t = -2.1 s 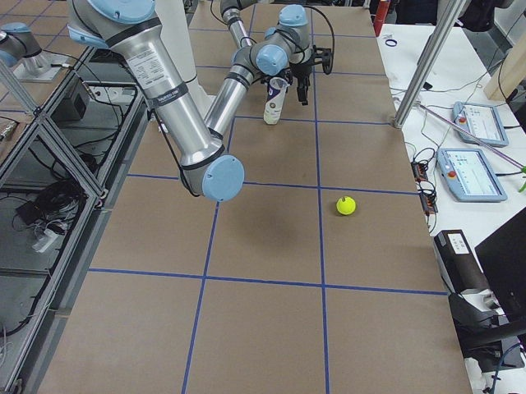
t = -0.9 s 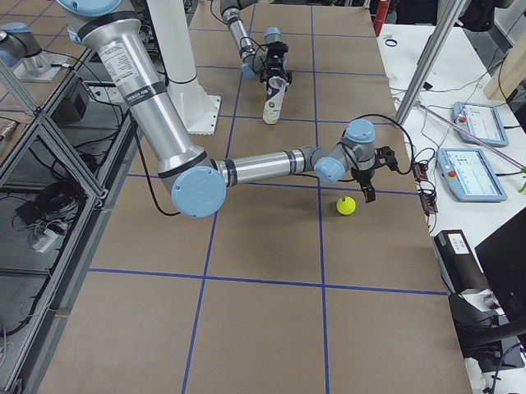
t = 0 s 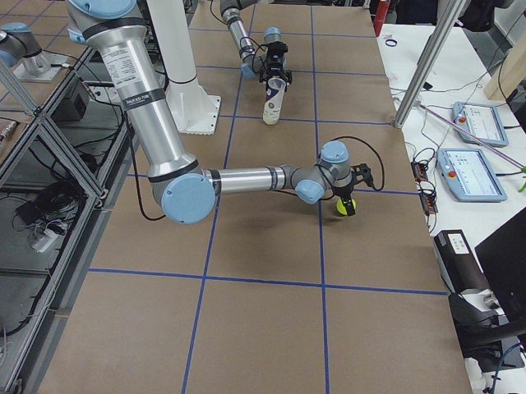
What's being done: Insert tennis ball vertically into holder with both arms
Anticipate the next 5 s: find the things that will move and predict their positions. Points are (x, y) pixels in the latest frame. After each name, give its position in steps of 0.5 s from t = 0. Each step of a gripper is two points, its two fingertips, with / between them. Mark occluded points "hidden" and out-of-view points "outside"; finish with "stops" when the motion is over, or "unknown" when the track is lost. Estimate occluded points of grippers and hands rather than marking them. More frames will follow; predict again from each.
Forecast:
yellow tennis ball: (346, 205) (346, 205) (346, 204) (347, 187) (340, 149) (321, 107) (304, 90) (286, 73) (279, 68) stops
robot's right gripper: (343, 197)/(350, 215) (341, 198)/(348, 215) (343, 198)/(349, 213) (346, 190)/(352, 202) (340, 140)/(343, 154) (319, 96)/(317, 110) (296, 67)/(293, 81) (283, 62)/(279, 75) (279, 64)/(275, 77) stops

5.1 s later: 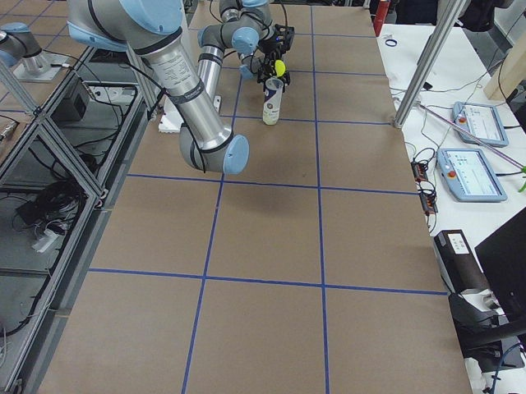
yellow tennis ball: (277, 68) (274, 89) (272, 104) (271, 105) (271, 105) (271, 105) hidden hidden hidden (271, 105) (271, 105)
robot's left gripper: (283, 92)/(265, 91) (283, 92)/(265, 91) (283, 92)/(265, 91) (283, 92)/(264, 90) (282, 88)/(263, 87) (280, 82)/(260, 80) (280, 71)/(260, 69) (291, 64)/(270, 62) (310, 51)/(292, 51) (336, 30)/(322, 34) (351, 10)/(344, 17)
robot's right gripper: (278, 64)/(274, 76) (278, 61)/(273, 77) (278, 59)/(274, 76) (289, 64)/(287, 81) (304, 74)/(303, 91) (314, 83)/(314, 100) (330, 114)/(334, 131) (333, 158)/(341, 177) (323, 192)/(332, 214) (321, 195)/(330, 218) (320, 203)/(329, 227)

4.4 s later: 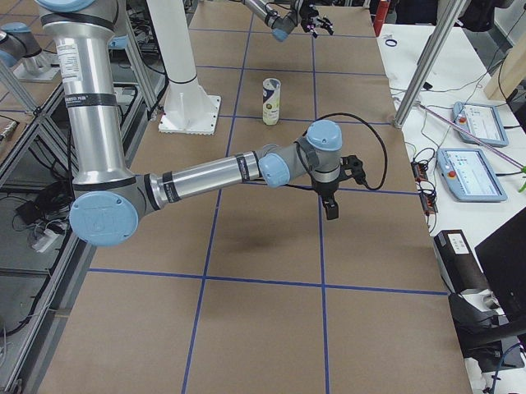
robot's left gripper: (331, 34)/(317, 38) (350, 11)/(342, 19) (351, 8)/(349, 13) (349, 3)/(347, 11) outside/(341, 5) outside outside outside outside outside outside/(318, 2)
robot's right gripper: (321, 195)/(330, 218) (321, 202)/(329, 225) (319, 208)/(327, 231) (319, 208)/(327, 232) (315, 212)/(323, 236) (306, 223)/(312, 248) (303, 228)/(308, 253) (302, 229)/(308, 254) (300, 232)/(305, 257) stops

